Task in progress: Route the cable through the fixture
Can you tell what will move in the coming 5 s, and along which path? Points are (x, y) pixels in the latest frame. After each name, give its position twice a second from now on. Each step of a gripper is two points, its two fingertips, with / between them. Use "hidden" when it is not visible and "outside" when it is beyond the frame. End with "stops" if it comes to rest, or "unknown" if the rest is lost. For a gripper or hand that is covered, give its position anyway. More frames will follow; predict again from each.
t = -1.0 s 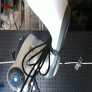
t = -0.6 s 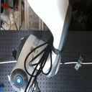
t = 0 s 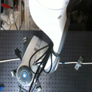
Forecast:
robot gripper: (37, 58)/(35, 60) (36, 58)/(35, 60) (33, 58)/(32, 60) (30, 58)/(29, 60) (28, 58)/(27, 60) (28, 58)/(27, 61) (25, 58)/(25, 60) (24, 58)/(23, 60) (24, 59)/(23, 62) (25, 61)/(26, 64) (26, 62)/(28, 65)

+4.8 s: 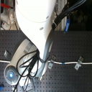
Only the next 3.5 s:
robot gripper: (26, 62)/(27, 64) (27, 63)/(28, 65) (27, 64)/(29, 66) (25, 65)/(28, 66) (25, 65)/(27, 66) (24, 65)/(27, 66) (22, 65)/(24, 65) (20, 64)/(22, 64)

